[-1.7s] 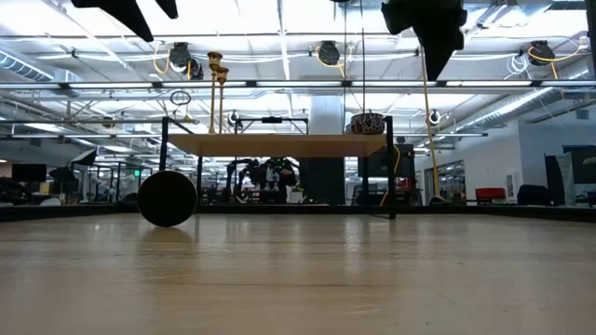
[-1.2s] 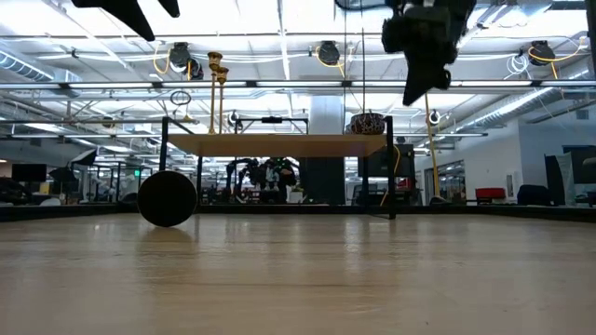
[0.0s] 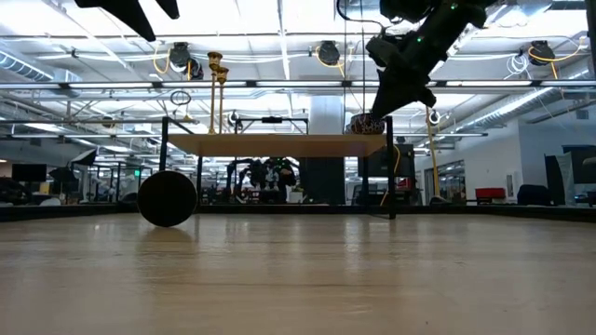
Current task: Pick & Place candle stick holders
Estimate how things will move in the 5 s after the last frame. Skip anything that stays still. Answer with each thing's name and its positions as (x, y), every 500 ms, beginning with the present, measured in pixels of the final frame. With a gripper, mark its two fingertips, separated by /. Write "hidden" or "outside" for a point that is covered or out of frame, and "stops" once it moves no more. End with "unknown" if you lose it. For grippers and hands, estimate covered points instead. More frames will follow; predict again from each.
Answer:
robot's left gripper: (156, 42)/(178, 20) (156, 43)/(176, 21) (154, 44)/(174, 22) (147, 49)/(173, 26) (137, 86)/(177, 74) (157, 143)/(198, 141) (142, 189)/(185, 186) (153, 195)/(191, 193) (155, 195)/(189, 194) (167, 195)/(186, 193) (149, 196)/(186, 194)
robot's right gripper: (374, 116)/(374, 116) (375, 119)/(375, 119) (374, 113)/(374, 113) (347, 51)/(347, 51) (355, 7)/(355, 24) outside/(387, 10) outside/(403, 13) outside/(407, 18) outside/(411, 22) stops

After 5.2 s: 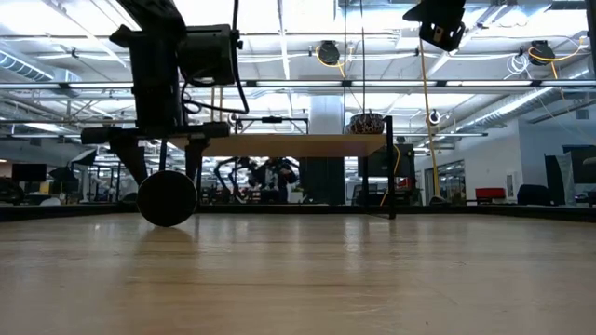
gold candlestick holder with round black base: (167, 198) (162, 198) (155, 198) (167, 199) (182, 200) (180, 200) (180, 200) (182, 200) (186, 174) (196, 109) (205, 45)
robot's left gripper: (149, 196)/(188, 193) (158, 222)/(191, 220) (154, 219)/(188, 217) (152, 204)/(178, 202) (178, 200)/(179, 200) (175, 200)/(175, 200) (168, 203)/(191, 200) (173, 203)/(189, 200) (176, 219)/(193, 217) (190, 214)/(192, 214) (220, 86)/(222, 84)
robot's right gripper: outside/(411, 21) outside/(411, 21) outside/(413, 19) outside/(413, 19) outside/(413, 19) outside/(413, 19) outside/(414, 20) outside/(413, 20) outside/(415, 22) outside/(414, 20) outside

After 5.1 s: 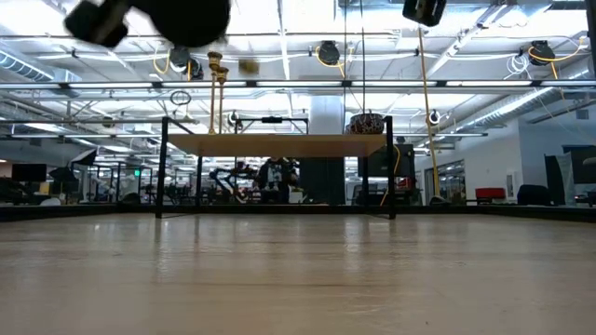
robot's left gripper: (229, 43)/(230, 41) outside outside outside outside outside outside outside outside outside outside

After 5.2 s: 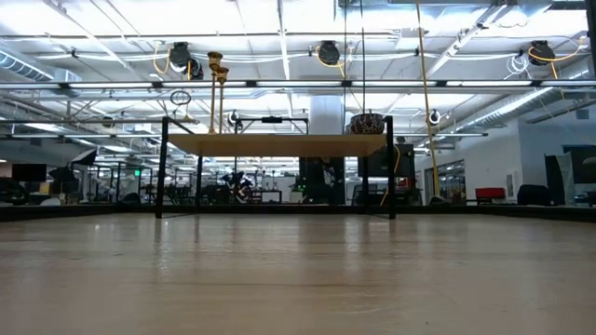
gold candlestick holder with round black base: hidden (217, 19) (201, 42) (195, 55) (199, 59) (202, 63) (216, 72) (232, 79) (263, 76) (293, 66) (301, 40)
robot's left gripper: outside outside (211, 28)/(211, 27) (199, 35)/(200, 35) (195, 43)/(196, 43) (205, 45)/(206, 45) (224, 60)/(225, 60) (238, 68)/(239, 68) (271, 46)/(272, 46) (305, 49)/(305, 48) outside
robot's right gripper: outside outside outside outside outside/(367, 2) outside/(366, 6) outside/(366, 7) outside/(368, 10) outside/(369, 9) outside outside

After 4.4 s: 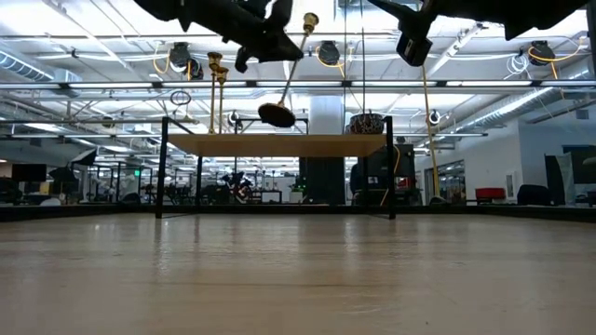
gold candlestick holder with round black base: (292, 72) (299, 45) (307, 19) (312, 2) (314, 2) (314, 2) (316, 2) (319, 1) hidden hidden hidden
robot's left gripper: (302, 53)/(302, 52) outside outside outside outside outside outside outside outside outside outside
robot's right gripper: outside/(371, 1) outside outside outside outside outside outside outside stops

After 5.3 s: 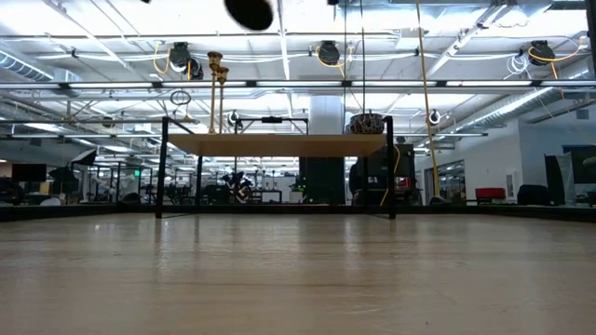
gold candlestick holder with round black base: (250, 7) (241, 26) (233, 45) (228, 64) (232, 74) (234, 76) (234, 78) (230, 77) (231, 78) (229, 77) (224, 75)
robot's left gripper: outside (192, 1)/outside (184, 1)/(184, 1) (178, 0)/outside stops
robot's right gripper: outside (244, 3)/(244, 3) (225, 30)/(225, 30) (230, 38)/(230, 38) (233, 51)/(233, 51) (235, 56)/(235, 56) (234, 60)/(234, 60) (232, 62)/(232, 62) (232, 64)/(233, 64) (229, 60)/(229, 60) (226, 55)/(226, 55)

